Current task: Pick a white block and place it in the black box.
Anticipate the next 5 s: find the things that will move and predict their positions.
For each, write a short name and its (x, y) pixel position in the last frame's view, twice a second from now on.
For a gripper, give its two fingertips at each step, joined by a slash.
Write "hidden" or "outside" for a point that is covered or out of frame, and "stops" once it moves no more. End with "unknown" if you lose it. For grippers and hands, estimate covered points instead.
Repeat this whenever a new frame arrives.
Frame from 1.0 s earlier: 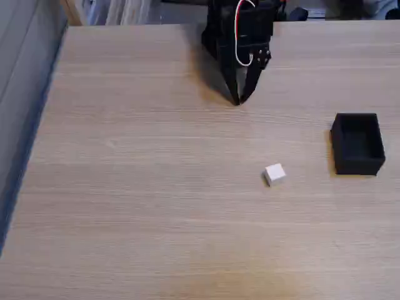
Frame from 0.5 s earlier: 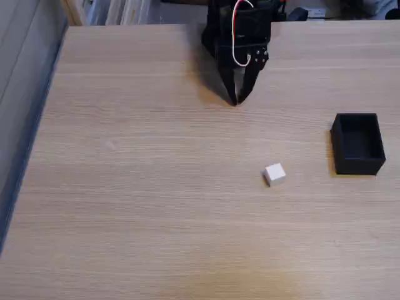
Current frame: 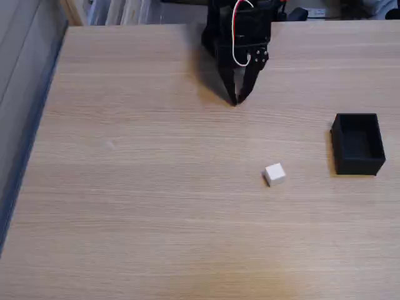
white block: (275, 174) (275, 174) (275, 174) (275, 174) (275, 174) (275, 174) (275, 174) (274, 175) (274, 175) (269, 171) (271, 159)
gripper: (238, 102)/(238, 102) (236, 102)/(236, 102) (234, 102)/(234, 102) (239, 97)/(259, 95) (252, 111)/(279, 108) (261, 139)/(290, 136) (261, 161)/(289, 159) (259, 176)/(288, 174) (257, 180)/(285, 179) (258, 183)/(269, 182) (263, 163)/(273, 162)

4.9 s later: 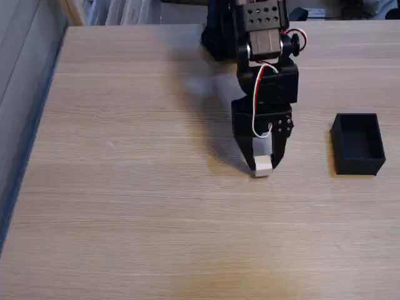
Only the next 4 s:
white block: (263, 166) (304, 132) (345, 98) (373, 108) (365, 133) (362, 135) stops
gripper: (257, 171)/(268, 170) (290, 132)/(301, 130) (337, 108)/(347, 103) (365, 117)/(375, 112) (361, 133)/(383, 123) (339, 129)/(339, 129) (279, 122)/(279, 122) (239, 111)/(239, 111) (236, 102)/(236, 102)

